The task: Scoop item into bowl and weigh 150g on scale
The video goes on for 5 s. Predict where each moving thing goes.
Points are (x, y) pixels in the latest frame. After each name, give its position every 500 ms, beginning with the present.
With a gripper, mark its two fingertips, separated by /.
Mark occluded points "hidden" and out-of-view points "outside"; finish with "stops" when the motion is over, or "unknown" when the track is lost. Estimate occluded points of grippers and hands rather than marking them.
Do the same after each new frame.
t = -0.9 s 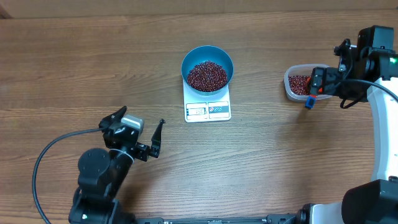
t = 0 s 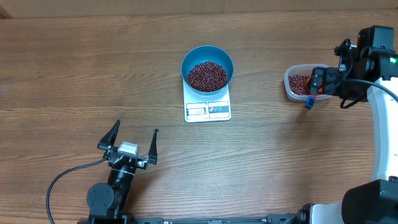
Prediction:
robot's left gripper: (121, 121)/(155, 131) (113, 129)/(147, 133) stops
robot's right gripper: (309, 87)/(342, 90) (309, 87)/(342, 90) (309, 87)/(342, 90) (309, 87)/(342, 90) (309, 87)/(342, 90) (309, 87)/(342, 90) (309, 77)/(341, 80) (308, 52)/(340, 52) (299, 74)/(331, 70) (291, 95)/(325, 88) (286, 117)/(319, 110)

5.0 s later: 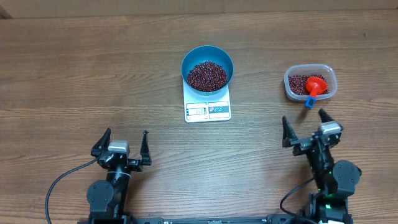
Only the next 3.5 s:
robot's right gripper: (286, 117)/(319, 110) (282, 123)/(315, 114) (280, 129)/(313, 121) (283, 128)/(317, 120) (293, 124)/(326, 123) stops

